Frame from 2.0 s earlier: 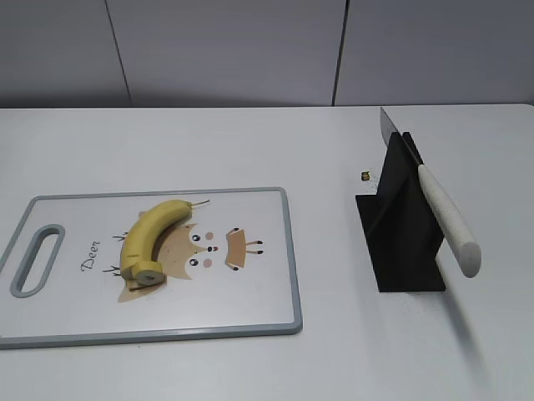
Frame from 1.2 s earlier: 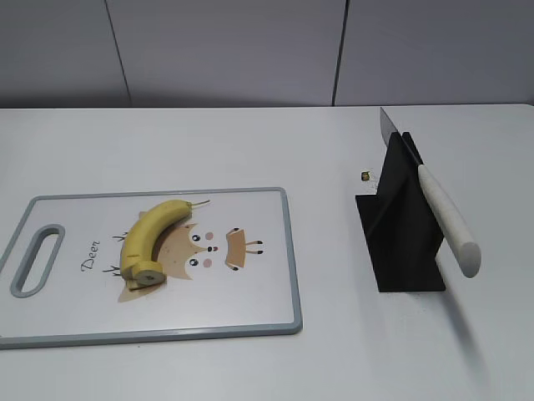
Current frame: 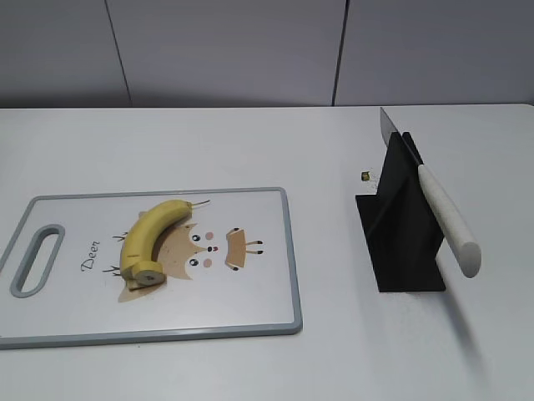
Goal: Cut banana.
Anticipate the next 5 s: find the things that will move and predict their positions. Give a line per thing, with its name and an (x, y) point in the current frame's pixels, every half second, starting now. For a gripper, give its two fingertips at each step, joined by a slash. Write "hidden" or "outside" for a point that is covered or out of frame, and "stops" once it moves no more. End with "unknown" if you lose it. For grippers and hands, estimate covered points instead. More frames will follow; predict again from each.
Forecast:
white-handled knife: (427, 190) (427, 190) (427, 190) (427, 190) (427, 190) (435, 185) (446, 172) (457, 143) (462, 117) (383, 131) (288, 152)
robot's right gripper: outside outside (465, 211)/(529, 199) (426, 242)/(477, 232) (429, 251)/(467, 243) (444, 257)/(462, 254) (460, 221)/(478, 219) (481, 191)/(500, 189) (504, 177)/(524, 175) (460, 162)/(469, 151) (388, 180)/(387, 167)

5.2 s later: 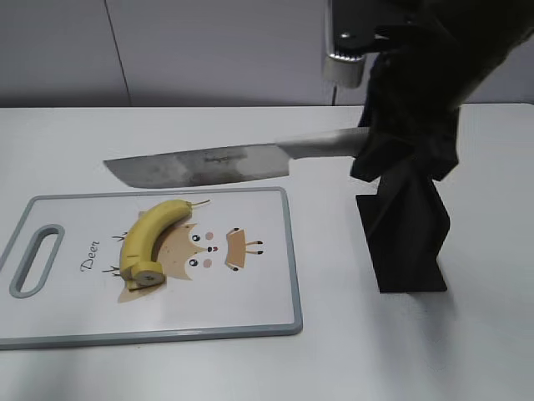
white-handled knife: (250, 160) (221, 166) (191, 171) (161, 176) (170, 198) (179, 218) (181, 227) (182, 228) (186, 232) (188, 241) (188, 240)
robot's left gripper: outside (20, 154)/(7, 218) (54, 188)/(49, 224) (49, 205)/(49, 205) (82, 222)/(82, 222) (97, 245)/(97, 245) (99, 255)/(99, 255) (100, 253)/(100, 253) (106, 266)/(106, 266) (107, 280)/(107, 280) (110, 287)/(110, 287)
robot's right gripper: (351, 173)/(350, 160) (264, 170)/(262, 158) (259, 173)/(257, 161) (257, 184)/(256, 172) (269, 207)/(267, 196) (268, 224)/(267, 214) (266, 228)/(265, 217) (266, 229)/(264, 218) (263, 226)/(262, 215) (265, 253)/(264, 242) (263, 249)/(261, 238)

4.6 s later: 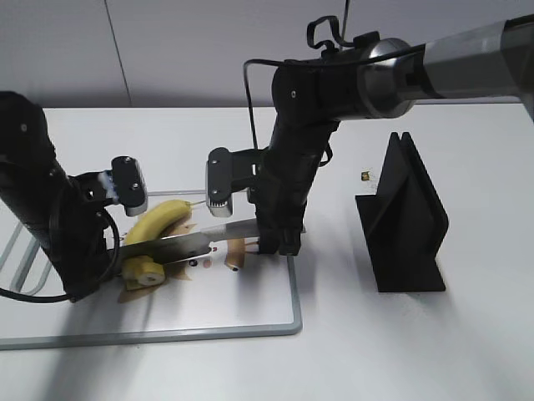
white-handled knife: (189, 244) (187, 239) (179, 217) (165, 174) (159, 151) (161, 148) (184, 138) (226, 114) (284, 116) (366, 134) (470, 124)
robot's left gripper: (110, 287)/(110, 287) (110, 287)/(110, 287) (100, 264)/(100, 264) (68, 217)/(68, 217) (38, 173)/(41, 200) (38, 96)/(58, 156) outside outside outside outside outside
robot's right gripper: (264, 253)/(263, 242) (262, 245)/(261, 235) (257, 218)/(255, 206) (256, 178)/(254, 165) (255, 153)/(253, 140) (256, 149)/(255, 137) (253, 145)/(256, 135) (271, 159)/(281, 153) (296, 132)/(311, 130) (378, 190)/(395, 190) (477, 176)/(498, 178)

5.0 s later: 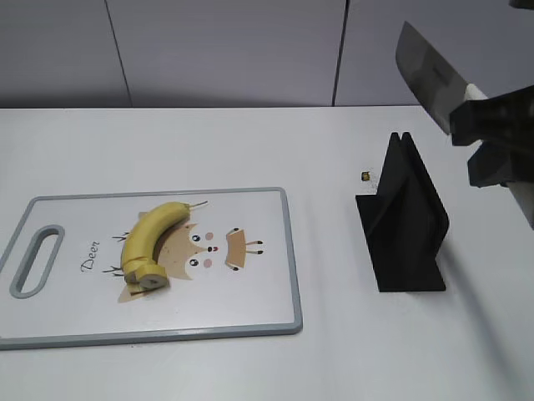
white-handled knife: (477, 124) (466, 152) (436, 165) (437, 163) (431, 174) (429, 188) stops
robot's right gripper: (481, 176)/(502, 177) (474, 204)/(494, 206) (441, 216)/(459, 215) (442, 209)/(460, 209) (435, 220)/(452, 220) (413, 222)/(469, 223) (423, 173)/(498, 168) outside outside stops

